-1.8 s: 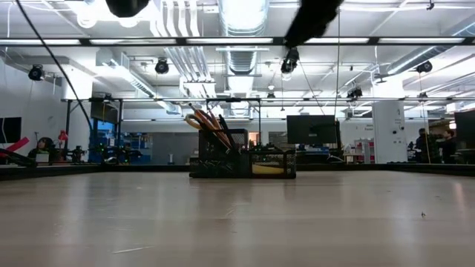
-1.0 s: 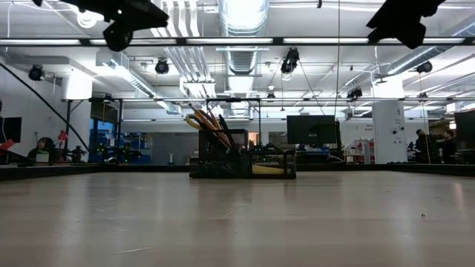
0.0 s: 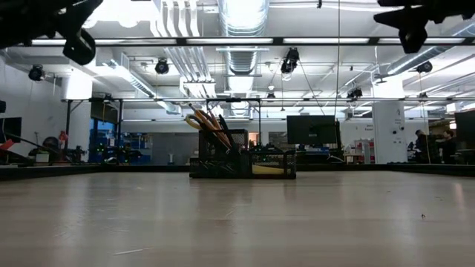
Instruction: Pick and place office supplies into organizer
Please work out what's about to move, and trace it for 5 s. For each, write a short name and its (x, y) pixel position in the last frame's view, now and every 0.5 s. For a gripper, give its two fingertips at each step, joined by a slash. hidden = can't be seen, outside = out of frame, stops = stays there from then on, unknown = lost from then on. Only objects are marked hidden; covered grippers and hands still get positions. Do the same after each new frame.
robot's left gripper: (106, 1)/outside (112, 29)/(109, 24) (116, 74)/(114, 70) (116, 79)/(114, 75) stops
robot's right gripper: (375, 4)/(371, 16) (381, 32)/(377, 42) (370, 62)/(367, 72) (368, 74)/(365, 83) stops

